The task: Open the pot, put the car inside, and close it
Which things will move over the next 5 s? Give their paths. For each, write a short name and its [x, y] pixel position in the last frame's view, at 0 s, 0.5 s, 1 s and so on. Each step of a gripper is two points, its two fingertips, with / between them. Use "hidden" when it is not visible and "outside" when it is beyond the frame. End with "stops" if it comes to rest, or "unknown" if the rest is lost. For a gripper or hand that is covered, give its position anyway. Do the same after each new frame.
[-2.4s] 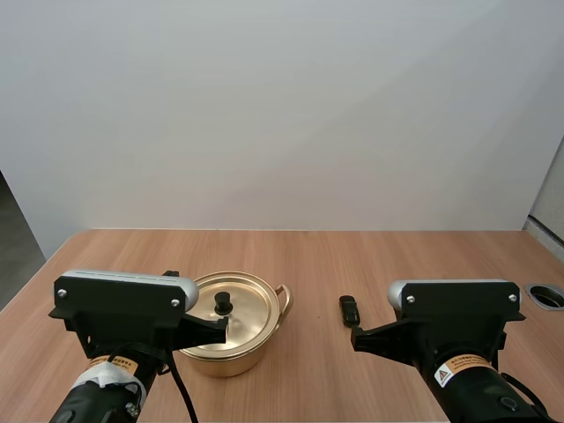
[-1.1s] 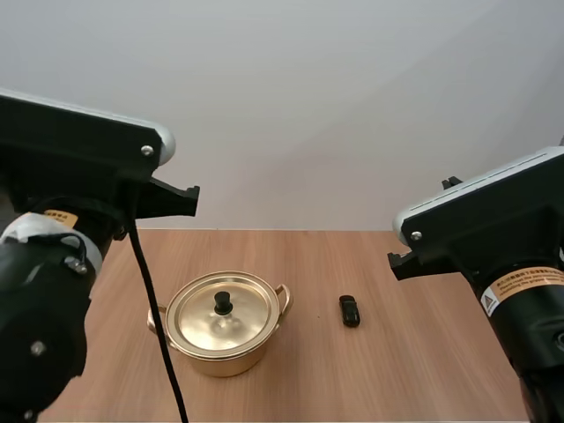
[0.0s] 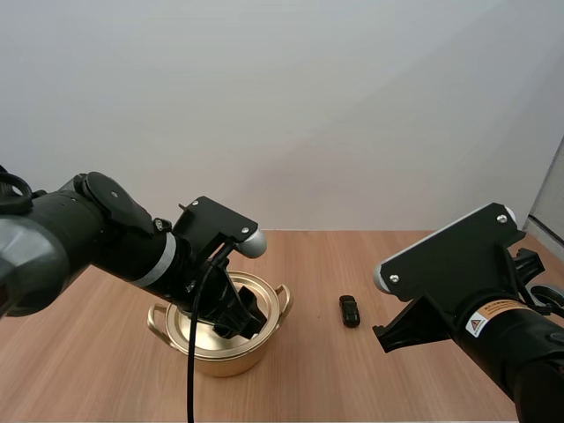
gold pot lid with black knob: [223, 315] [223, 315] [223, 314] [224, 295] [219, 221] [214, 146] [212, 104] [213, 105] [211, 104] [205, 101] [199, 99]
small black toy car: [350, 311] [350, 311] [350, 311] [350, 311] [350, 311] [350, 311] [350, 311] [350, 311] [332, 302] [287, 279] [241, 256]
robot's left gripper: [231, 299]/[260, 323] [216, 284]/[245, 306] [213, 288]/[231, 302] [223, 276]/[235, 286] [208, 139]/[229, 146] [181, 90]/[208, 98] [184, 94]/[210, 102] [184, 94]/[210, 102] [183, 94]/[210, 102] [178, 94]/[205, 102] [172, 89]/[199, 95]
robot's right gripper: [420, 276]/[425, 273] [419, 276]/[425, 274] [420, 278]/[425, 275] [415, 270]/[415, 270] [385, 237]/[385, 237] [353, 264]/[383, 257] [343, 287]/[373, 282] [342, 307]/[370, 301] [341, 319]/[364, 314] [333, 283]/[350, 278] [248, 273]/[263, 263]

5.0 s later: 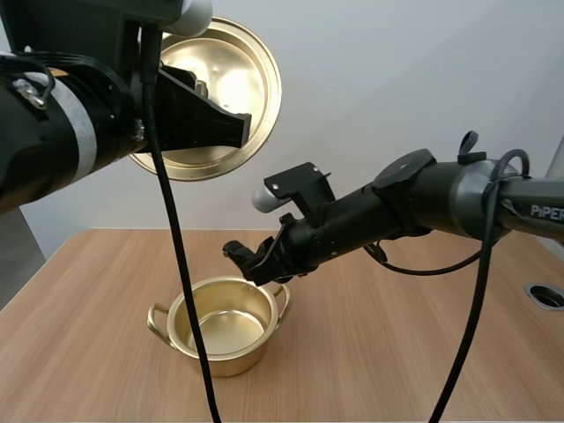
gold pot lid with black knob: [199, 99] [194, 98] [192, 114] [200, 200] [209, 285] [221, 309] [221, 314] [219, 317] [218, 319] stops
small black toy car: [241, 256] [236, 296] [229, 328] [217, 335] [206, 341] hidden hidden hidden hidden hidden hidden
robot's left gripper: [172, 89]/[199, 95] [164, 90]/[192, 95] [164, 88]/[192, 94] [183, 175]/[204, 181] [199, 286]/[213, 293] [216, 289]/[229, 297] [212, 294]/[224, 305] [212, 300]/[225, 310] [208, 306]/[220, 317] [207, 305]/[219, 316] [205, 293]/[236, 321]
robot's right gripper: [248, 273]/[263, 263] [239, 313]/[252, 302] [241, 309]/[248, 302] [323, 221]/[323, 220] [396, 200]/[397, 200] [396, 201]/[396, 201] [396, 201]/[396, 201] [391, 208]/[391, 208] stops

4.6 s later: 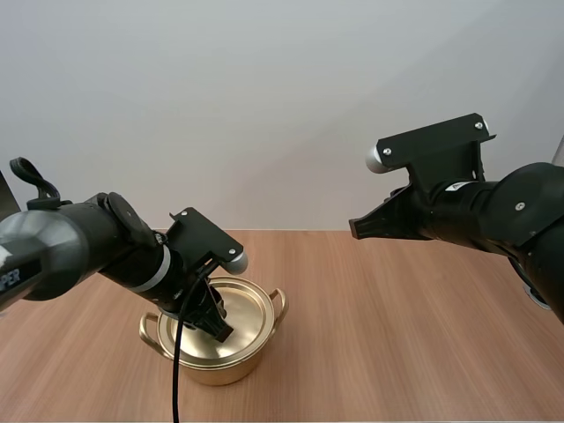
robot's left gripper: [207, 304]/[220, 317] [207, 282]/[238, 311] [250, 265]/[250, 265] [193, 246]/[193, 246] [183, 287]/[183, 287] [164, 300]/[164, 300] [164, 300]/[164, 300] [164, 300]/[164, 300] [174, 301]/[174, 301] [186, 300]/[186, 300] [185, 299]/[185, 299]
robot's right gripper: [392, 208]/[392, 208] [391, 209]/[391, 209] [386, 217]/[386, 217] [398, 225]/[398, 225] [389, 284]/[389, 284] [401, 331]/[401, 331] [385, 296]/[385, 296] [385, 295]/[385, 295] [399, 310]/[399, 310] [405, 312]/[405, 312] [405, 311]/[405, 311]

